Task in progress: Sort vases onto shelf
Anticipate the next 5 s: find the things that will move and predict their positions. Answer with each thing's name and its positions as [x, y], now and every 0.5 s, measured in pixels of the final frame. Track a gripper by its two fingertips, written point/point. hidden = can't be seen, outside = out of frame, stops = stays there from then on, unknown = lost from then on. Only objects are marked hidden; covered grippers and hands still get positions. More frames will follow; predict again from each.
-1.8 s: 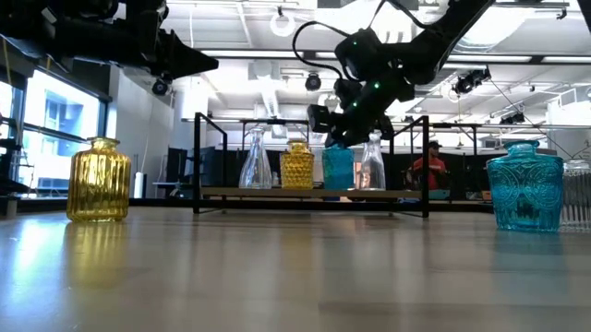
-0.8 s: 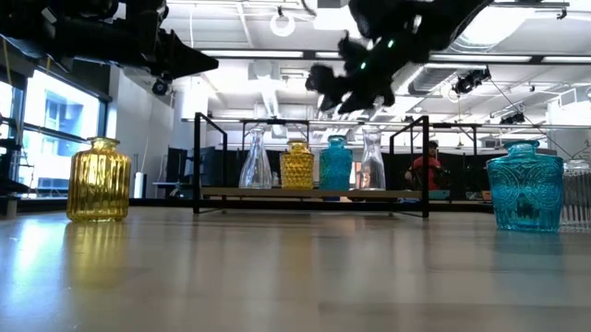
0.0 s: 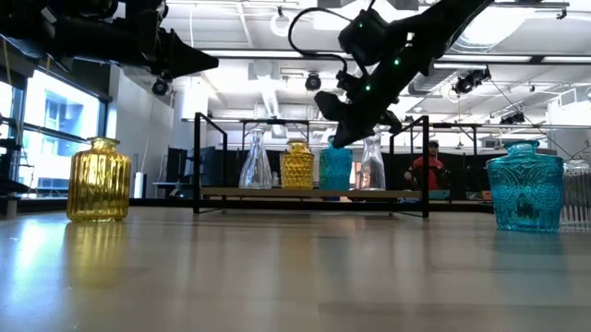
robot's right gripper: [333, 147]/[333, 147] [336, 149]/[336, 149] [324, 146]/[324, 146] [333, 151]/[333, 151] [340, 149]/[340, 149] [349, 117]/[349, 117] [488, 43]/[489, 44] outside outside outside outside

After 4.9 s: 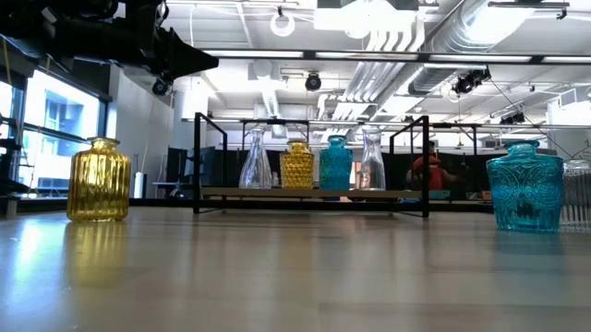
tall clear ribbed vase: hidden hidden hidden [523, 124] [428, 124] [386, 143] [385, 158] [387, 161] stops
robot's right gripper: outside outside outside [525, 60]/[528, 70] [397, 70]/[402, 74] [388, 124]/[391, 125] [383, 132]/[386, 133] [378, 132]/[382, 133] [375, 127]/[378, 127] [376, 109]/[376, 109] [407, 149]/[407, 149]

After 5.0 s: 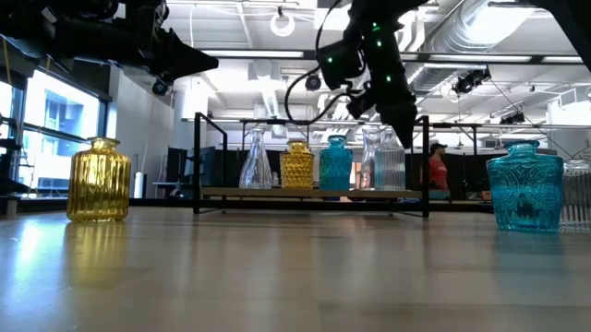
short clear ribbed vase: [576, 196] [576, 196] [576, 196] [576, 196] [576, 196] [576, 196] [576, 196] [576, 196] [574, 196] [573, 196] [560, 183]
robot's right gripper: [407, 149]/[407, 149] [399, 157]/[399, 157] [394, 156]/[394, 156] [381, 142]/[381, 142] [429, 101]/[429, 101] outside [580, 145]/outside [562, 171]/outside [551, 170]/[586, 168] [547, 168]/[572, 167] [548, 168]/[568, 168]

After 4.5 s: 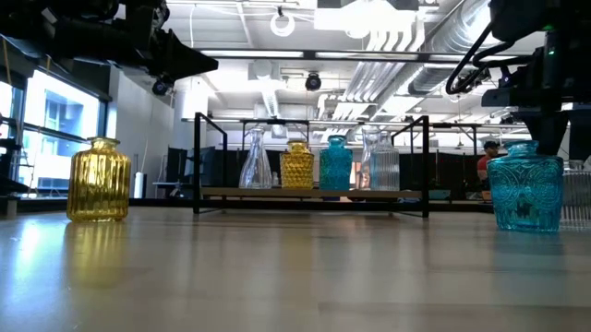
short clear ribbed vase: [573, 196] [560, 183] [547, 170] [481, 154] [417, 184] [404, 192] [404, 193] [404, 193] [403, 193] [398, 190] [379, 173]
robot's right gripper: [547, 168]/[572, 167] [548, 168]/[568, 168] [533, 145]/[552, 145] [472, 124]/[488, 127] [406, 163]/[421, 166] [385, 166]/[405, 170] [353, 119]/[368, 124] [388, 152]/[380, 150] [401, 169]/[391, 166] [407, 180]/[401, 178] [383, 149]/[380, 150]

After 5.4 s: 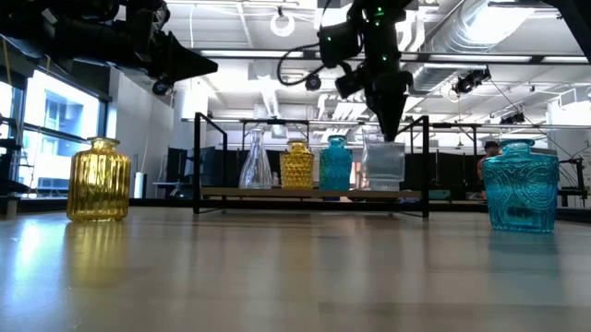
wide teal embossed vase: [520, 187] [520, 187] [520, 187] [520, 187] [520, 187] [520, 187] [520, 187] [518, 187] [507, 186] [480, 186] [434, 185]
robot's right gripper: [390, 141]/[388, 141] [393, 150]/[391, 150] [395, 151]/[393, 150] [390, 137]/[388, 136] [385, 153]/[385, 153] [388, 157]/[388, 156] [429, 110]/[430, 110] [508, 127]/[530, 130] [490, 157]/[516, 159] [480, 156]/[492, 157] [421, 137]/[428, 142]

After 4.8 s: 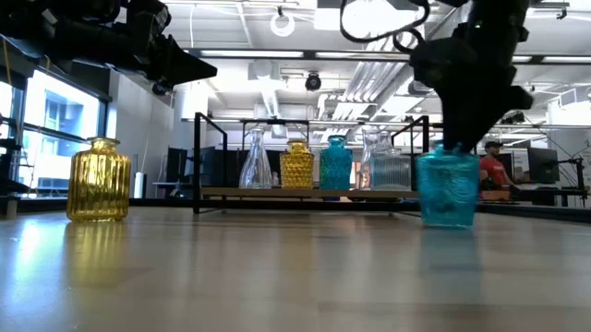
wide teal embossed vase: [448, 184] [414, 185] [414, 185] [414, 185] [394, 165] [359, 152] [346, 158] [345, 163] stops
robot's right gripper: [449, 151]/[459, 155] [371, 83]/[373, 86] [401, 126]/[417, 135] [398, 154]/[413, 157] [393, 147]/[401, 151] [342, 111]/[348, 115] [339, 142]/[345, 142] [336, 141]/[345, 142] [340, 115]/[347, 116] [361, 153]/[362, 153] [357, 157]/[357, 157]

